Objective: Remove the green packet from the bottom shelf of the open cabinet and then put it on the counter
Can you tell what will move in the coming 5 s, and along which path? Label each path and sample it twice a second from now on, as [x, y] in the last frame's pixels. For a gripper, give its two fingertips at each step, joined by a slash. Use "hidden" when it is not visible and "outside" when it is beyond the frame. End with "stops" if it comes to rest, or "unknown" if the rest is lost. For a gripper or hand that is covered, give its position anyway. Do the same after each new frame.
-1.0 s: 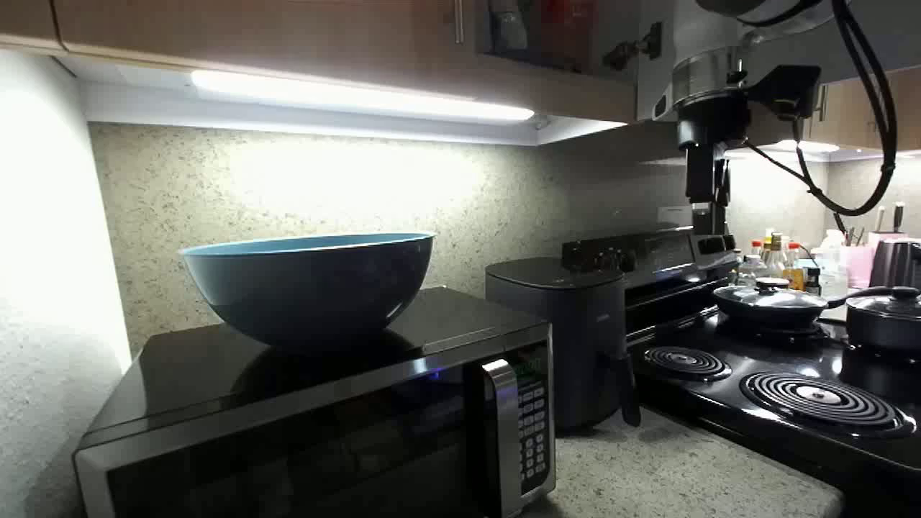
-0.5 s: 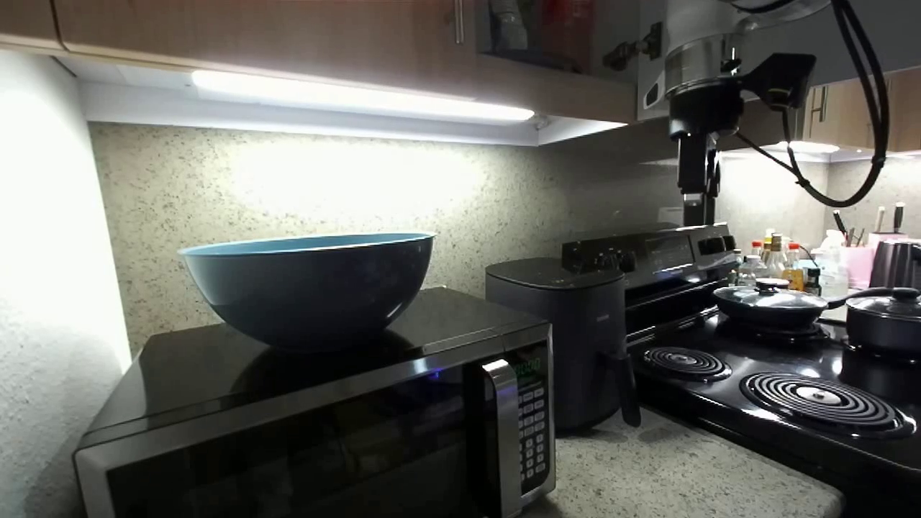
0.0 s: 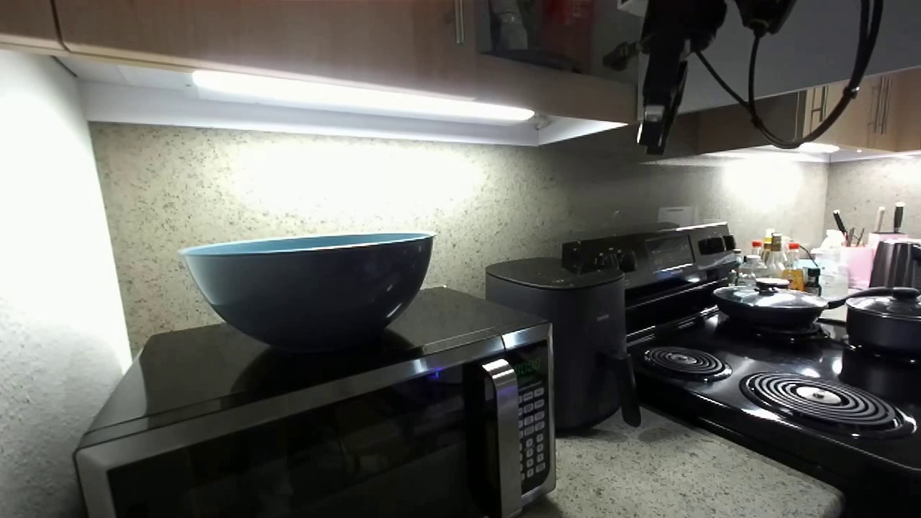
black robot gripper: [648, 144]/[656, 154] [628, 88]/[638, 102] [548, 22]/[563, 36] outside outside outside outside outside [495, 24]/[545, 26] [489, 33]/[533, 35] [486, 31]/[517, 34]

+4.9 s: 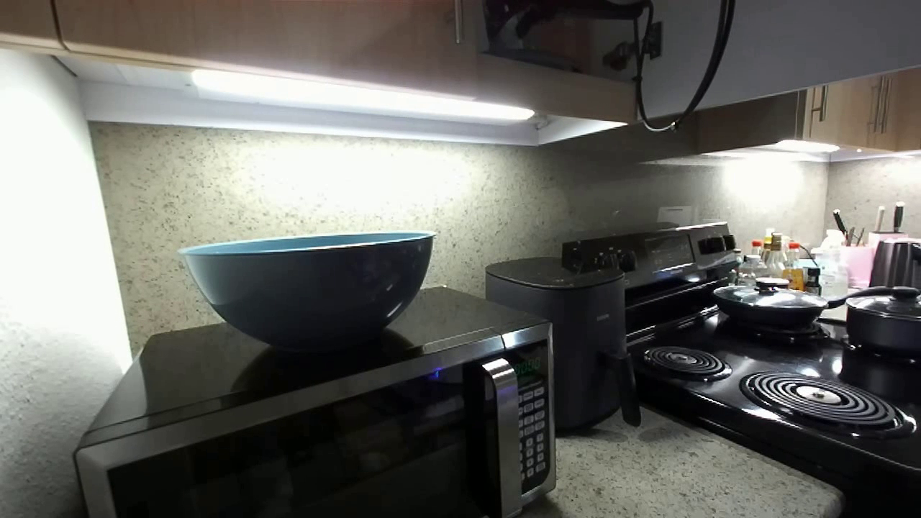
green packet: [508, 20] [508, 20] [508, 20] [508, 20] [507, 20] [504, 20] [511, 19] [541, 15] [594, 156] [638, 490] [645, 502]
black robot gripper: [486, 32]/[520, 35] [482, 24]/[505, 29] [482, 23]/[504, 27] [490, 29]/[517, 31] [486, 36]/[525, 35] [483, 37]/[514, 40] [499, 33]/[517, 38] [532, 13]/[547, 19] outside outside outside

